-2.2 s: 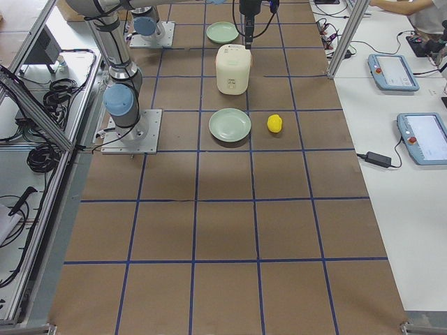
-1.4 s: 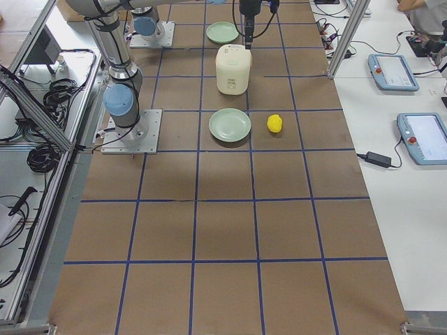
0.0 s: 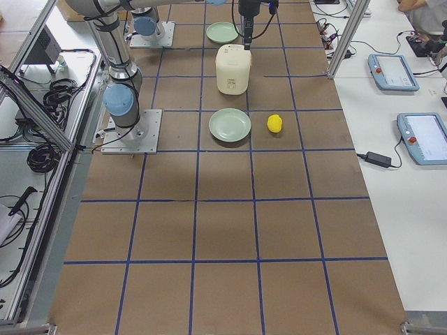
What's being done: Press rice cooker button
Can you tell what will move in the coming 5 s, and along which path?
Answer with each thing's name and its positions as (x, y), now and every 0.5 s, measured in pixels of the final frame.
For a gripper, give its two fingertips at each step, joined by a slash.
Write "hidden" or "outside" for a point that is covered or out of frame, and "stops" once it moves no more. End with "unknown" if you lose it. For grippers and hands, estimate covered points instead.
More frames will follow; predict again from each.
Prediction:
robot's right gripper: (248, 35)/(247, 49) (245, 35)/(246, 49) (240, 37)/(241, 51) (235, 37)/(235, 48) (229, 47)/(229, 47) (230, 50)/(230, 50) (235, 53)/(235, 53) (234, 58)/(234, 58) (236, 60)/(236, 60) stops

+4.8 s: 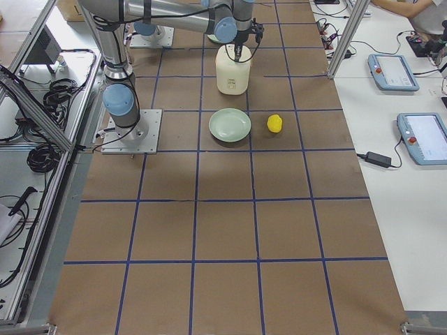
cream rice cooker lid: (233, 56) (233, 56) (233, 51) (233, 43) (233, 37) (234, 34) (234, 31) stops
robot's right gripper: (237, 61)/(237, 61) (234, 64)/(234, 64) (234, 64)/(234, 64) (238, 54)/(238, 55) (245, 53)/(245, 55) (246, 48)/(246, 58) (246, 35)/(248, 50) (247, 40)/(248, 54) stops

